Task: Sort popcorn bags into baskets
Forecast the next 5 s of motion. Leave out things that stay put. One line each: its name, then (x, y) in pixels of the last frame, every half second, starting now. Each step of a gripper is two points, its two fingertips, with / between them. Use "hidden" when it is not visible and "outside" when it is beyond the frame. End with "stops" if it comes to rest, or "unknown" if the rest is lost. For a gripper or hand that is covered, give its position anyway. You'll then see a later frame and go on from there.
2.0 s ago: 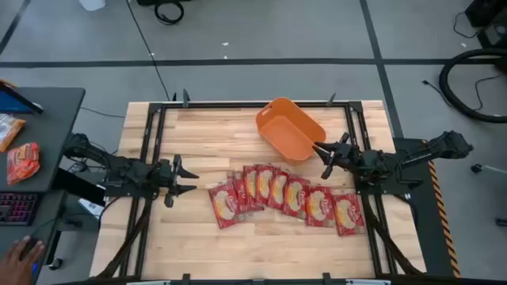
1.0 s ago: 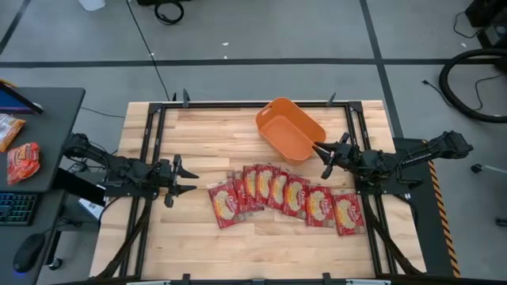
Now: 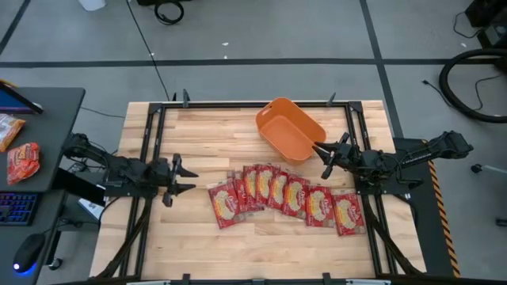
red popcorn bag: (226, 204) (226, 204) (226, 204) (226, 204) (226, 204) (226, 204) (228, 202) (237, 178) (262, 147) (280, 138) (284, 137)
robot's left gripper: (199, 177)/(197, 186) (198, 175)/(196, 184) (205, 184)/(204, 193) (206, 192)/(204, 201) (214, 197)/(211, 205) (218, 198)/(214, 203) (221, 199)/(221, 200) (222, 174)/(222, 174) (250, 145)/(250, 145) (270, 133)/(270, 133) (268, 153)/(266, 160)
robot's right gripper: (312, 146)/(314, 143) (312, 146)/(314, 143) (312, 146)/(314, 143) (314, 144)/(316, 140) (312, 148)/(313, 145) (311, 144)/(312, 141) (309, 145)/(310, 141) (305, 138)/(307, 134) (301, 133)/(303, 130) (306, 136)/(308, 133) (308, 136)/(310, 133)

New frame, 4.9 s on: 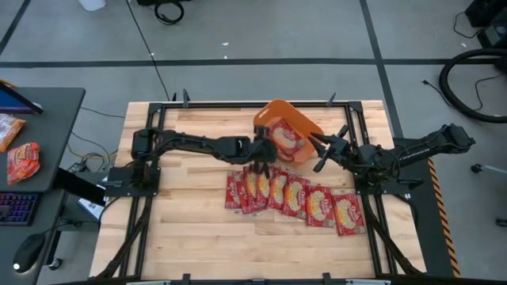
red popcorn bag: (250, 192) (250, 192) (250, 192) (250, 192) (249, 190) (249, 182) (261, 153) (276, 132) (280, 136) stops
robot's left gripper: (270, 144)/(269, 150) (250, 176)/(246, 181) (242, 178)/(238, 184) (243, 191)/(239, 195) (242, 191)/(241, 193) (239, 182)/(239, 182) (255, 148)/(255, 148) (271, 131)/(271, 132) (265, 146)/(265, 152) (230, 178)/(226, 183) (228, 184)/(223, 188)

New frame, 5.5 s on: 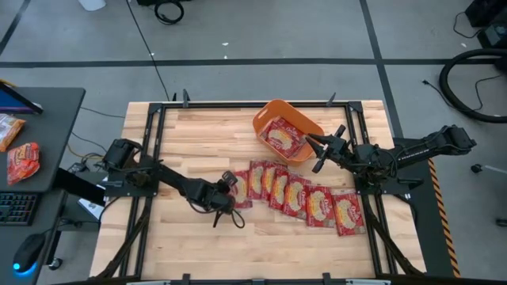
red popcorn bag: (238, 189) (250, 170) (264, 150) (281, 134) stops
red popcorn bag: (272, 183) (272, 183) (272, 183) (272, 183) (272, 183) (272, 183) (272, 182) (266, 173) (271, 147) (282, 138) (284, 138)
robot's left gripper: (228, 187)/(227, 188) (226, 174)/(226, 174) (252, 145)/(252, 146) (266, 130)/(266, 130) (270, 139)/(270, 143) (263, 178)/(259, 182) (268, 179)/(264, 182) (261, 176)/(261, 176) (263, 145)/(263, 145) (274, 131)/(274, 131) (270, 159)/(269, 164)

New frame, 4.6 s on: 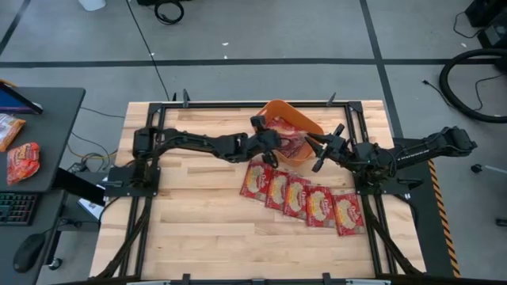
red popcorn bag: (257, 180) (257, 180) (257, 180) (258, 181) (261, 182) (260, 169) (273, 141) (281, 130) stops
robot's left gripper: (276, 131)/(276, 132) (266, 165)/(264, 170) (248, 174)/(243, 178) (250, 168)/(244, 172) (252, 178)/(252, 179) (252, 163)/(252, 164) (260, 132)/(260, 132) (265, 127)/(265, 127) (268, 126)/(269, 126) (272, 133)/(274, 137) (275, 174)/(273, 177)

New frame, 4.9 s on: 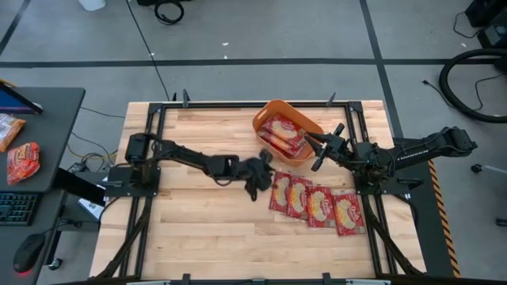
robot's left gripper: (275, 168)/(273, 172) (277, 183)/(273, 184) (278, 185)/(275, 186) (274, 188)/(271, 188) (280, 189)/(277, 191) (283, 186)/(280, 189) (258, 172)/(257, 173) (242, 162)/(242, 163) (230, 165)/(230, 166) (218, 170)/(218, 171) (211, 171)/(211, 172)
robot's right gripper: (304, 136)/(307, 132) (304, 136)/(307, 132) (304, 136)/(307, 132) (304, 136)/(307, 133) (304, 136)/(307, 133) (303, 139)/(305, 135) (283, 155)/(284, 151) (274, 175)/(275, 169) (270, 185)/(273, 177) (277, 193)/(282, 186) (283, 198)/(292, 191)

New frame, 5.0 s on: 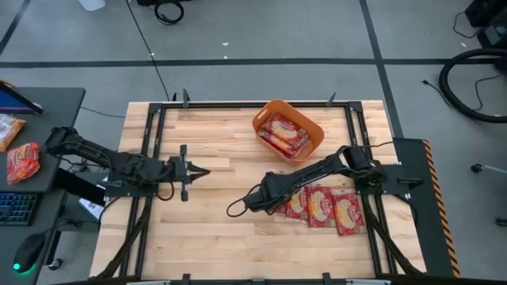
red popcorn bag: (279, 193) (280, 193) (281, 193) (272, 185) (264, 150) (277, 136) (282, 132) stops
red popcorn bag: (298, 198) (299, 198) (300, 198) (271, 201) (266, 201) (266, 201) (266, 201) (266, 201) (266, 200) (266, 198) (266, 195)
robot's right gripper: (283, 199)/(291, 191) (289, 199)/(296, 192) (292, 198)/(293, 197) (264, 188)/(265, 188) (256, 154)/(256, 153) (272, 138)/(272, 136) (265, 155)/(267, 146) (253, 206)/(255, 196) (256, 214)/(260, 205) (260, 213)/(263, 204) (262, 209)/(263, 209)

